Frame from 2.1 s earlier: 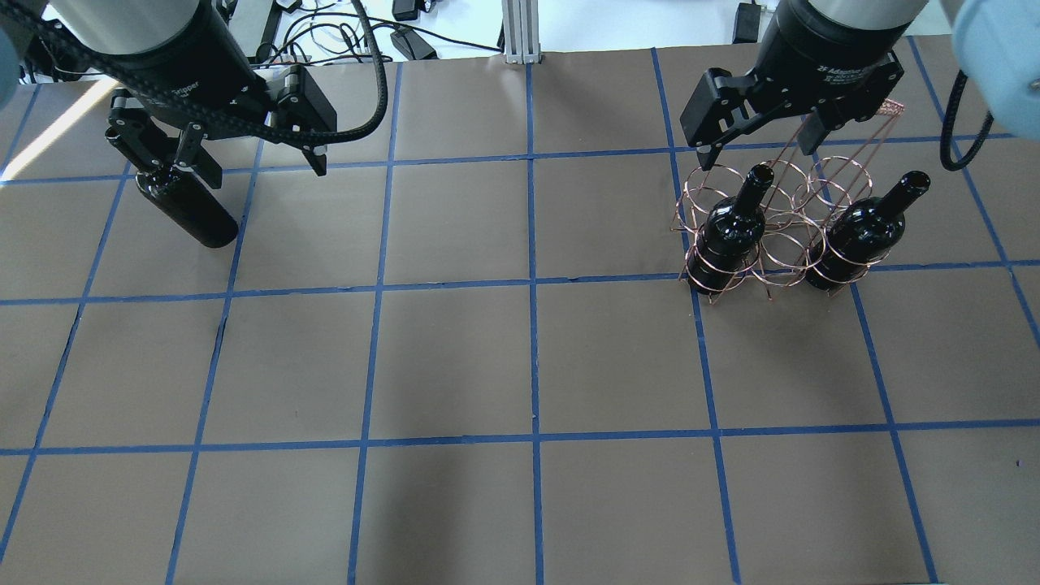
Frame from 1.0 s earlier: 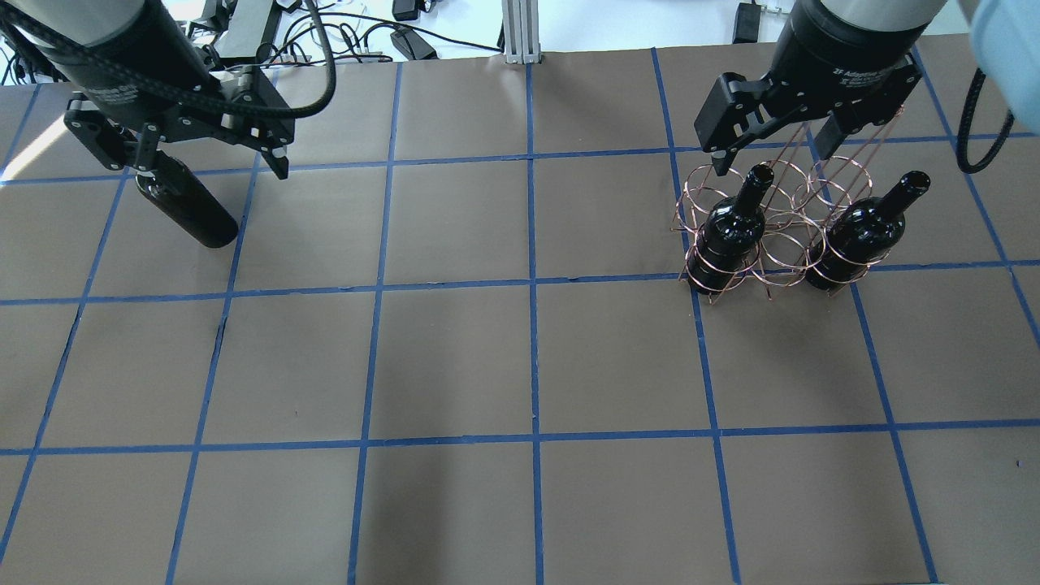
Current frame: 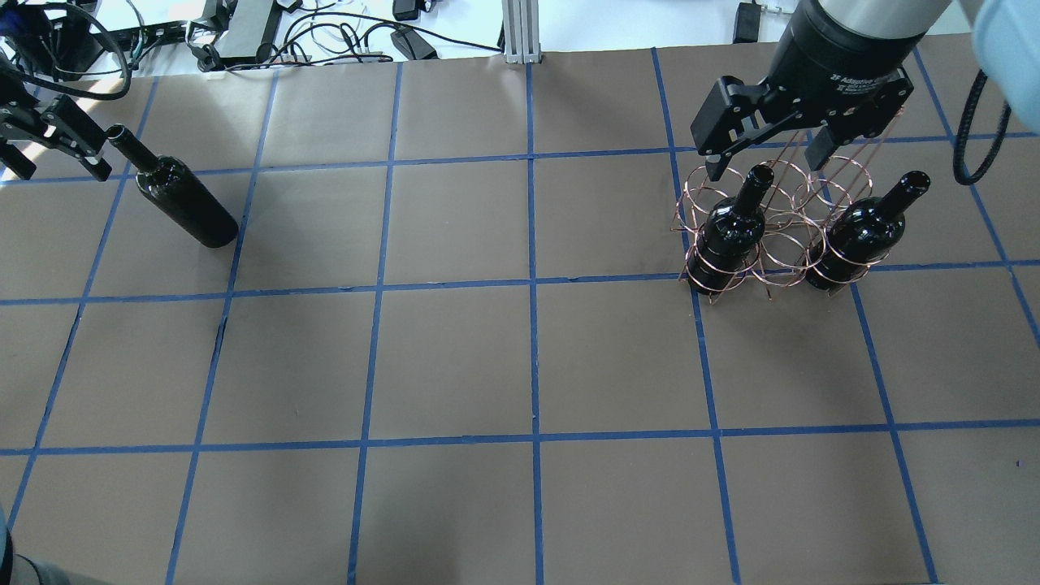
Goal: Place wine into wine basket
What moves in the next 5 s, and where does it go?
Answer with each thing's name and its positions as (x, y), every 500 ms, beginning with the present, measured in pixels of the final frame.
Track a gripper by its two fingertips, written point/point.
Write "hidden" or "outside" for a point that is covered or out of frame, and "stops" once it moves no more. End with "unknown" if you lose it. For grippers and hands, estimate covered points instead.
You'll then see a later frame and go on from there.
dark wine bottle: (184, 197) (184, 197) (184, 197) (184, 197) (184, 197) (184, 197) (183, 196) (176, 192) (218, 216) (289, 267) (370, 278)
robot's left gripper: (32, 173)/(102, 174) (76, 154)/(135, 161) (100, 143)/(157, 150) (120, 138)/(178, 142) (127, 139)/(177, 144) (122, 151)/(170, 154) (137, 158)/(161, 159) (131, 153)/(152, 154) (170, 174)/(194, 173) (249, 232)/(275, 227) (327, 241)/(353, 233)

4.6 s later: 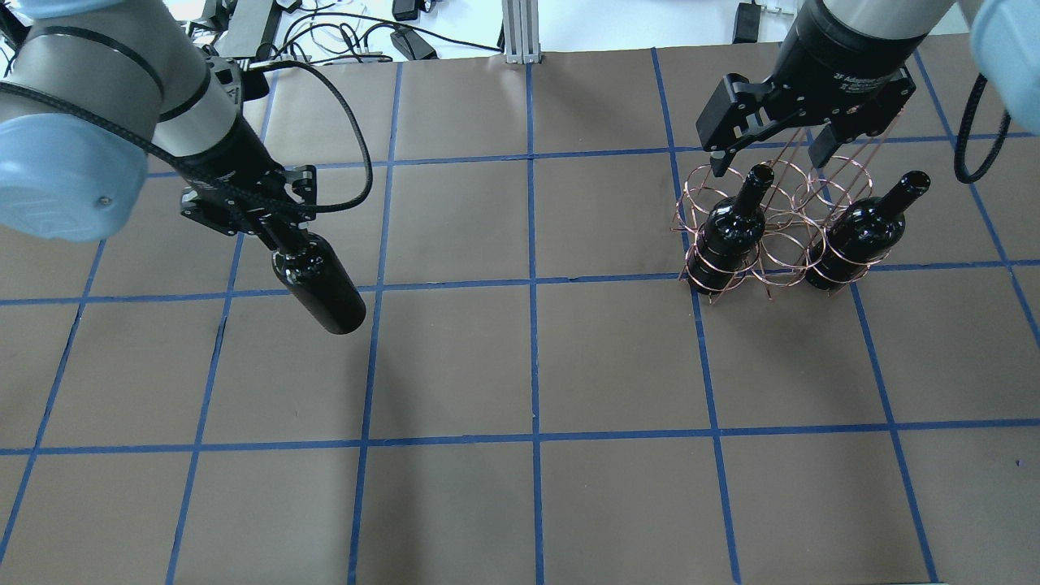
dark wine bottle: (315, 278) (389, 278) (431, 293) (468, 310) (502, 327) stops
robot's left gripper: (275, 241)/(301, 235) (355, 243)/(381, 235) (466, 279)/(492, 271) (493, 299)/(519, 292) (483, 292)/(509, 286) (479, 292)/(505, 286) (462, 289)/(519, 277) (420, 254)/(502, 233) (302, 202)/(392, 178) (248, 193)/(340, 171) (239, 198)/(331, 185)
robot's right gripper: (719, 168)/(811, 160) (722, 167)/(814, 159) (723, 166)/(815, 159) (723, 167)/(815, 160) (724, 167)/(816, 160) (724, 167)/(815, 160) (724, 167)/(815, 160) (724, 167)/(815, 161) (693, 172)/(787, 169) (560, 207)/(654, 212) (466, 241)/(557, 247)

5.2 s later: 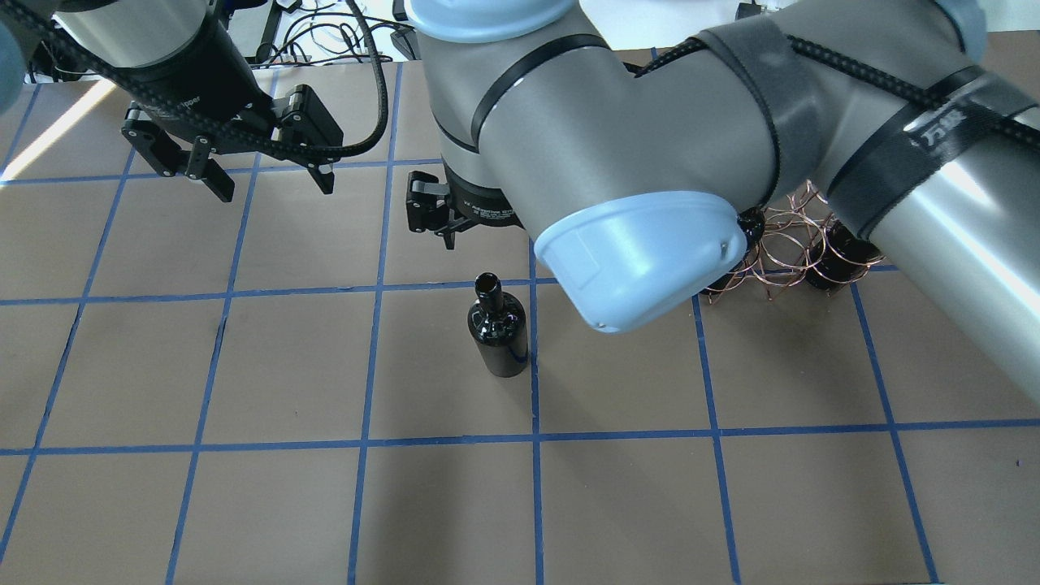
dark wine bottle: (497, 328) (497, 328) (497, 328) (497, 328) (497, 328) (497, 328) (497, 328) (502, 323) (520, 303) (572, 279) (723, 248)
robot's right gripper: (459, 240)/(548, 245) (446, 229)/(527, 234) (444, 233)/(520, 237) (460, 259)/(533, 261) (462, 281)/(534, 282) (460, 297)/(531, 295) (470, 302)/(519, 301) (477, 305)/(513, 304) (483, 299)/(509, 297) (561, 244)/(591, 242) (728, 208)/(761, 203)

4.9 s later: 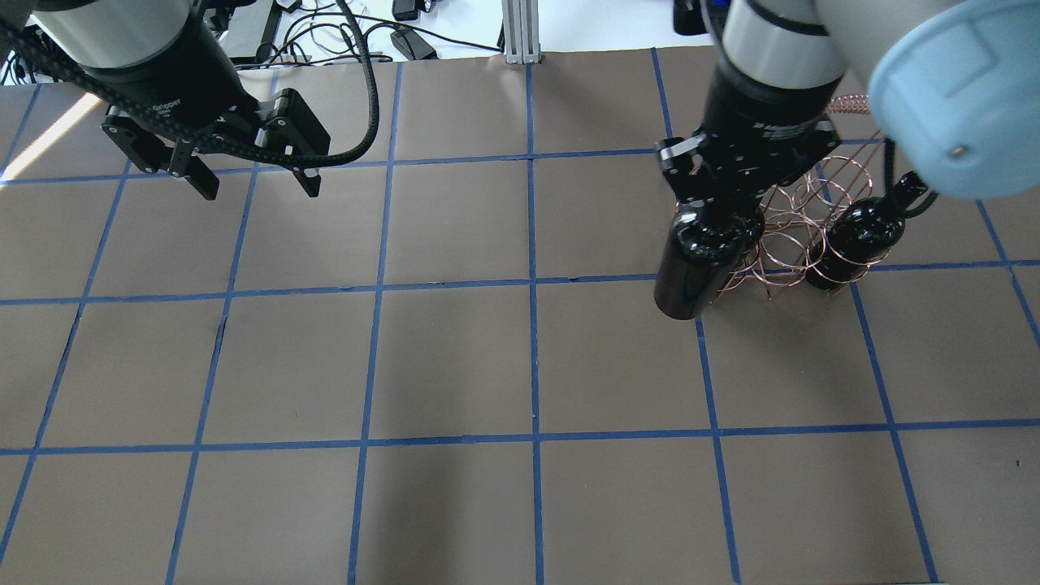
dark wine bottle: (705, 252) (806, 227) (842, 207) (834, 192) (827, 187) (823, 190) (818, 198) (809, 211) (801, 225) (797, 232) (796, 234)
robot's right gripper: (699, 215)/(732, 210) (827, 183)/(860, 176) (867, 163)/(899, 157) (858, 148)/(888, 141) (852, 141)/(881, 136) (848, 145)/(877, 140) (841, 152)/(869, 146) (828, 167)/(854, 162) (815, 182)/(840, 177) (809, 189)/(834, 184) (808, 193)/(832, 188)

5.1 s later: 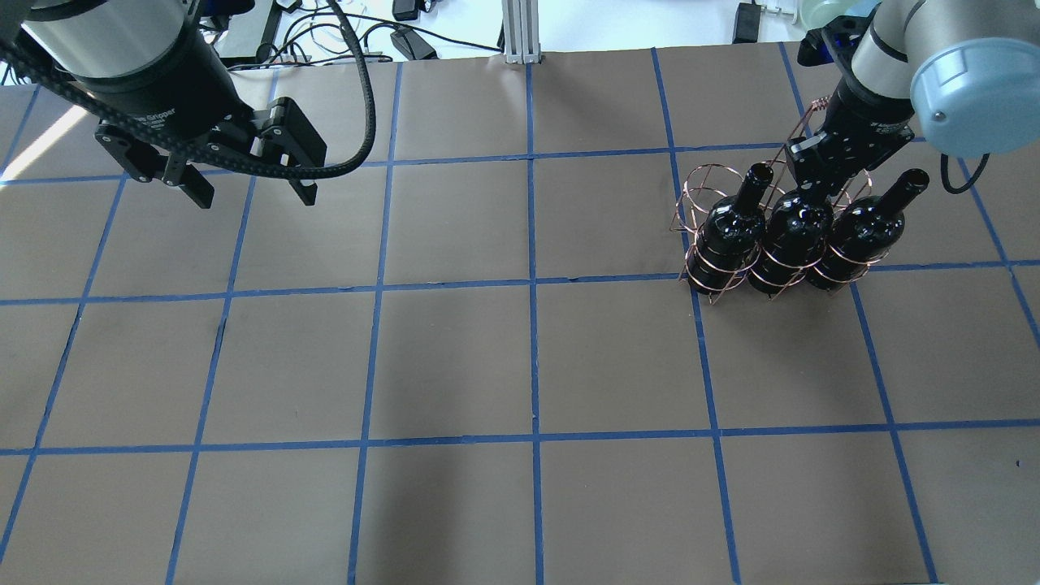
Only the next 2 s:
robot's right gripper: (808, 193)/(832, 189) (801, 188)/(849, 179) (804, 167)/(885, 150) (775, 176)/(873, 160) (726, 189)/(826, 179)

